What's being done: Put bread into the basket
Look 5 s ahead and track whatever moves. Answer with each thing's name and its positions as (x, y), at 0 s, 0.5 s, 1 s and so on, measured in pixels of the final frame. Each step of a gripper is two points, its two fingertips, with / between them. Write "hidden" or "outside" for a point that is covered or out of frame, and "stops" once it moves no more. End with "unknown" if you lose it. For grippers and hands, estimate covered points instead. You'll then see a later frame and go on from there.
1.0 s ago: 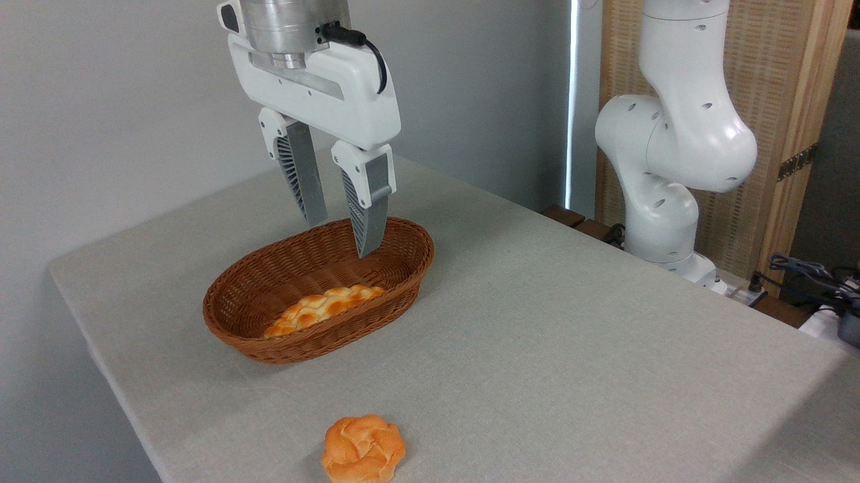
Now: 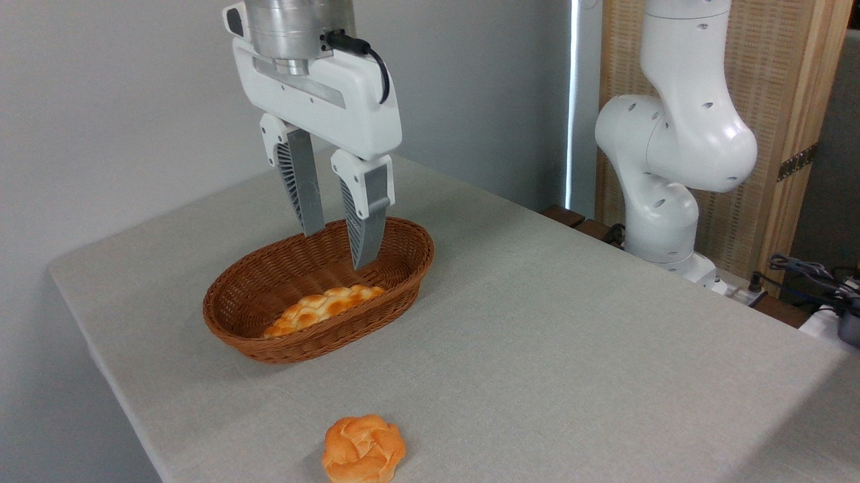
round orange bread roll: (364, 449) (364, 449) (364, 449) (364, 449) (364, 449) (360, 449) (363, 453) (363, 455) (337, 339) (350, 232) (362, 234)
robot gripper: (313, 233)/(363, 267) (333, 310)/(372, 354) (343, 377)/(372, 429) (345, 407)/(374, 460) (355, 419)/(380, 471) (353, 431)/(378, 482) (355, 435)/(375, 474) (357, 441)/(372, 467) (333, 322)/(349, 342) (344, 219)/(358, 235) (360, 226)/(367, 239)

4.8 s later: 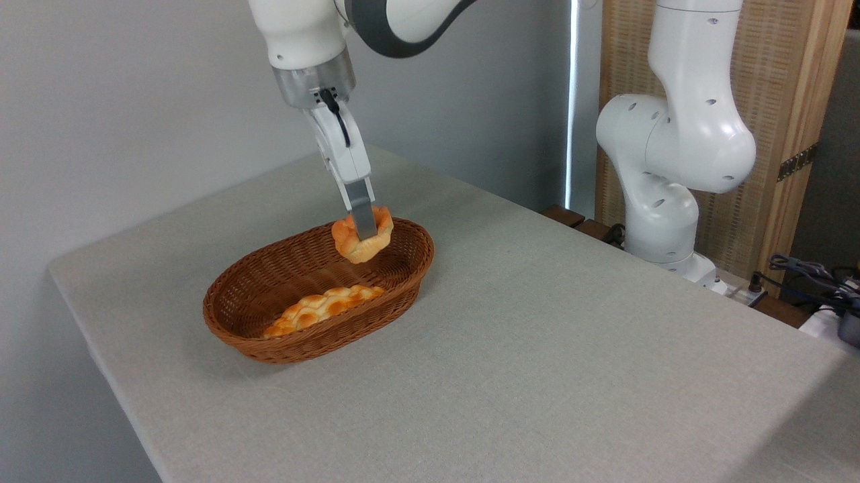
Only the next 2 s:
round orange bread roll: (363, 235) (361, 233) (378, 264) stops
robot gripper: (360, 225)/(368, 239) (359, 227)/(365, 240) (356, 223)/(365, 247) (323, 214)/(348, 244) (296, 207)/(335, 241)

